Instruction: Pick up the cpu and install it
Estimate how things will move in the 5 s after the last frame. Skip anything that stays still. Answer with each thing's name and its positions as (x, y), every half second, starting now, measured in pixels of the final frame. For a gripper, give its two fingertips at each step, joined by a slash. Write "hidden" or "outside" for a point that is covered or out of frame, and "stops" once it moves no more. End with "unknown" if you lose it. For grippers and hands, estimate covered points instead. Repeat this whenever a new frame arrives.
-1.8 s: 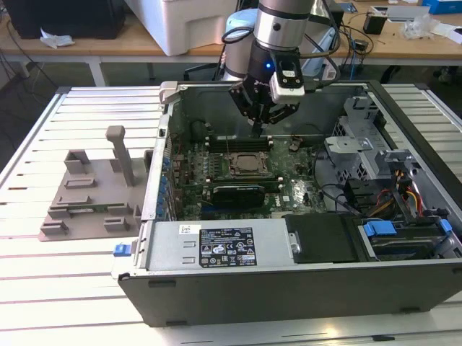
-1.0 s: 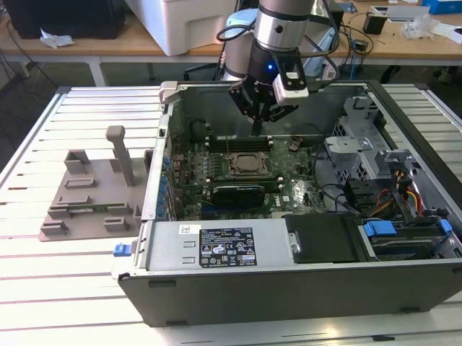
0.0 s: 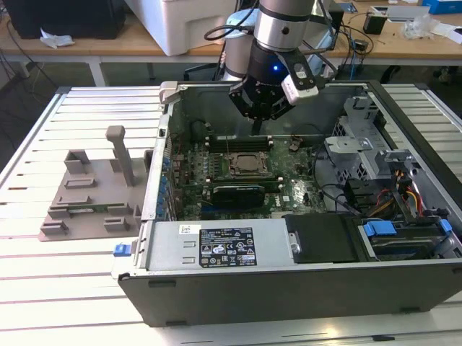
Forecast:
gripper: (254, 133)/(254, 133) (254, 133)/(254, 133) (254, 132)/(254, 132) (254, 131)/(254, 131) (257, 131)/(257, 131) (260, 131)/(260, 131) (251, 131)/(251, 131) (242, 130)/(242, 130) (230, 128)/(230, 128) (221, 128)/(221, 128) (219, 130)/(219, 130)

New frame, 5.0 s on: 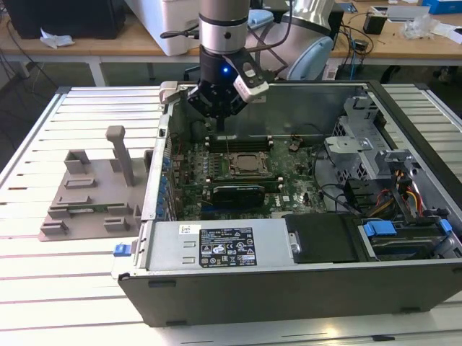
thin metal CPU socket lever: (227, 144) (228, 144) (235, 144) (243, 146) (243, 146) (243, 146) (243, 146) (244, 147) stops
gripper: (219, 130)/(219, 130) (221, 131)/(221, 131) (230, 132)/(230, 132) (231, 132)/(231, 132) (231, 132)/(231, 132) (231, 136)/(231, 136) (231, 142)/(231, 142) (231, 145)/(231, 145) (236, 146)/(236, 147) (240, 147)/(240, 147) (245, 148)/(245, 148)

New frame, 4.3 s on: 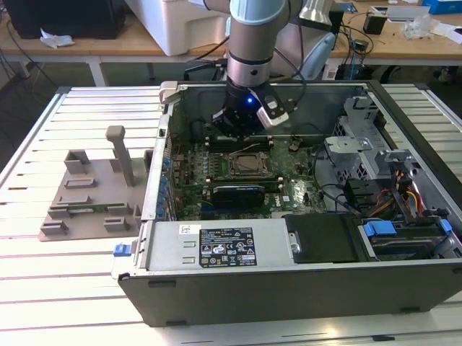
gripper: (238, 147)/(238, 147) (243, 148)/(242, 148) (247, 149)/(247, 149) (249, 149)/(249, 149) (250, 151)/(250, 151) (253, 151)/(253, 151) (254, 146)/(254, 147) (254, 148)/(254, 148) (255, 153)/(255, 153) (256, 157)/(256, 157) (255, 160)/(255, 160)

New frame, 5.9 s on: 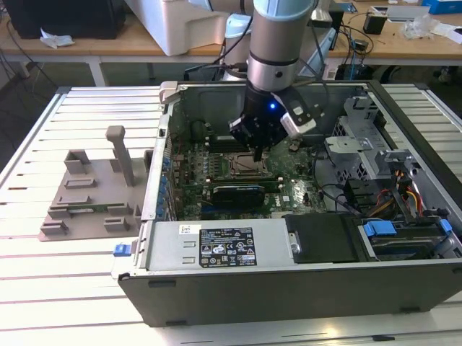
gripper: (256, 157)/(256, 157) (258, 146)/(258, 146) (258, 145)/(258, 145) (258, 145)/(258, 145) (258, 148)/(258, 148) (258, 153)/(258, 153) (256, 156)/(255, 156) (244, 167)/(244, 167) (242, 170)/(241, 170) (234, 176)/(234, 176) (227, 176)/(227, 176)

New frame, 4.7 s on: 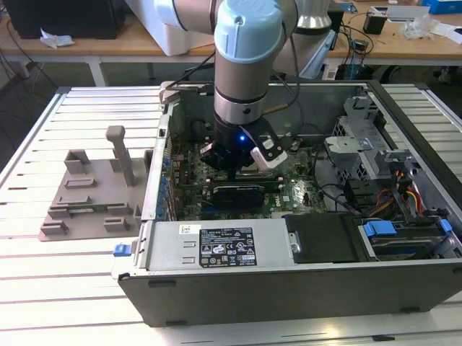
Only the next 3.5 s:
gripper: (232, 177)/(232, 177) (227, 176)/(226, 176) (226, 173)/(226, 174) (226, 169)/(226, 169) (229, 165)/(229, 165) (239, 165)/(239, 166) (243, 165)/(243, 165) (246, 161)/(246, 161)

